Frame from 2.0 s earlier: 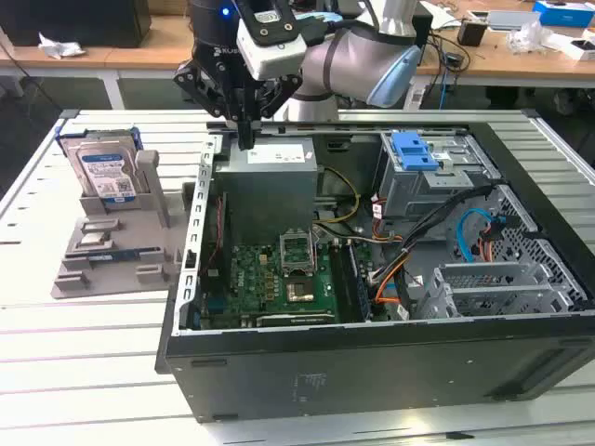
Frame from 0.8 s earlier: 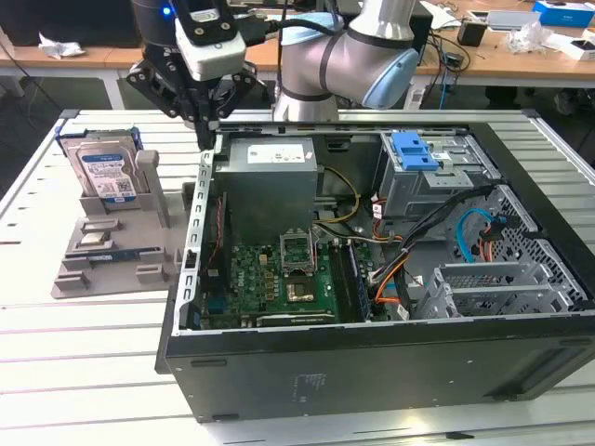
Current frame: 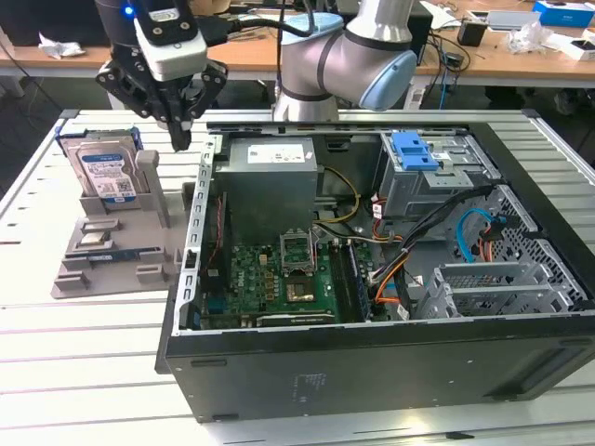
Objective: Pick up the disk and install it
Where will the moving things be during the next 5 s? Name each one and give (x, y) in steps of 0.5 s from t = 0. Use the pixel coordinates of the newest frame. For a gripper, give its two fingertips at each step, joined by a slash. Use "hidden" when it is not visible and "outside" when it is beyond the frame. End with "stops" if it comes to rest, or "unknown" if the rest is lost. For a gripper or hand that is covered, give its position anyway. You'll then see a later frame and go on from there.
gripper: (185, 148)/(184, 148) (168, 148)/(167, 148) (156, 144)/(156, 144) (145, 139)/(144, 139) (133, 136)/(132, 136) (121, 133)/(121, 133) (110, 130)/(110, 130) (99, 129)/(99, 129) (88, 130)/(87, 130) (82, 130)/(81, 130) (76, 130)/(76, 130)

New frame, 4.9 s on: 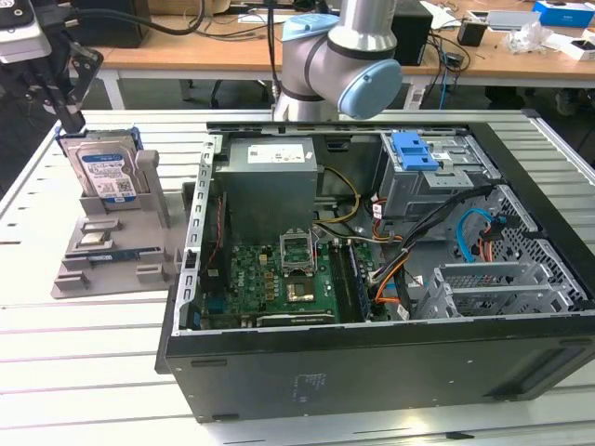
gripper: (77, 130)/(77, 130) (70, 131)/(69, 131) (63, 131)/(62, 131) (52, 131)/(52, 131) (45, 132)/(44, 132) (37, 132)/(37, 132) (31, 131)/(30, 131) (36, 131)/(35, 131) (47, 131)/(47, 131) (57, 130)/(57, 130) (59, 130)/(59, 130)

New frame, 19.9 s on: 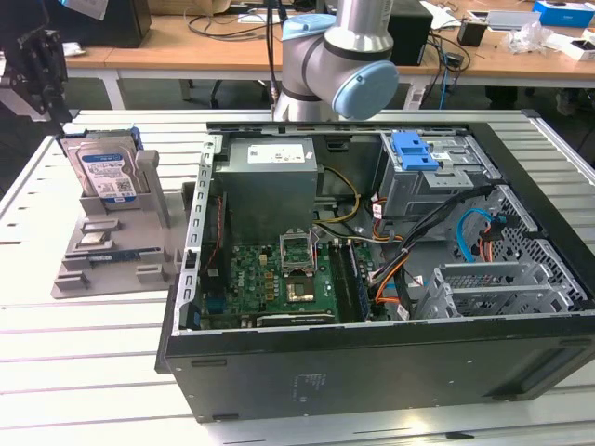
gripper: (64, 123)/(57, 135) (67, 118)/(60, 130) (71, 112)/(64, 123) (72, 110)/(65, 122) (72, 111)/(66, 122) (73, 111)/(66, 122) (73, 112)/(67, 123) (74, 114)/(68, 125) stops

